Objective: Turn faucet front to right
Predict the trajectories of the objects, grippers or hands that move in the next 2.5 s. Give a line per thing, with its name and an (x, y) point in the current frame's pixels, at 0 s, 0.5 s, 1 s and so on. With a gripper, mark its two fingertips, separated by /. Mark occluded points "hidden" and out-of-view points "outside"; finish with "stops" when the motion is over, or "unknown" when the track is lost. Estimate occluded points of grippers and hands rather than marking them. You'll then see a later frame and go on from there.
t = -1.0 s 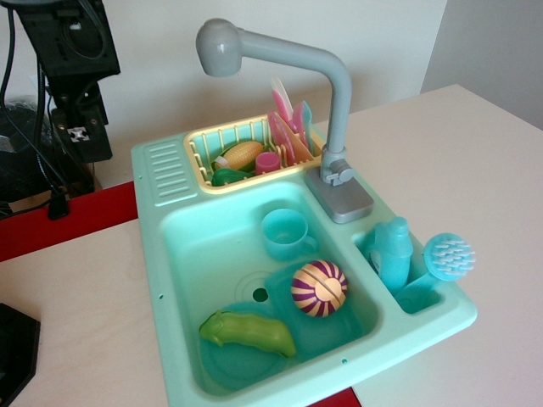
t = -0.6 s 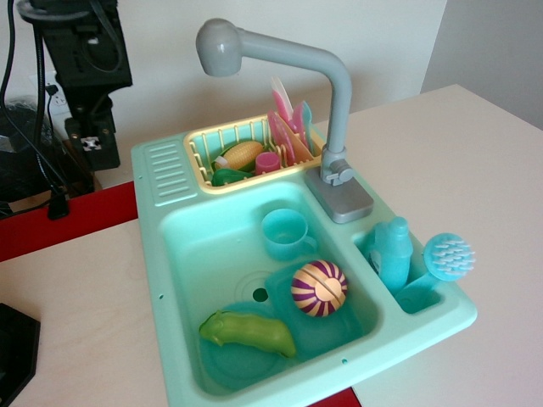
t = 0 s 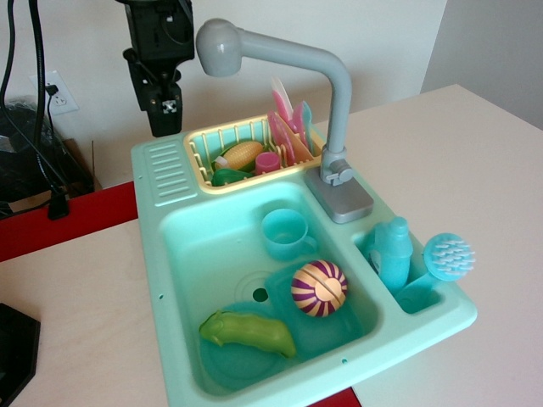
gray toy faucet: (287, 66) (288, 68) (297, 78) (302, 84) (303, 85) (298, 75)
black robot gripper: (167, 134)/(160, 126) (196, 150)/(190, 141) (208, 177)/(203, 166) (214, 191)/(209, 180) (215, 192)/(210, 181) (182, 166)/(176, 157)

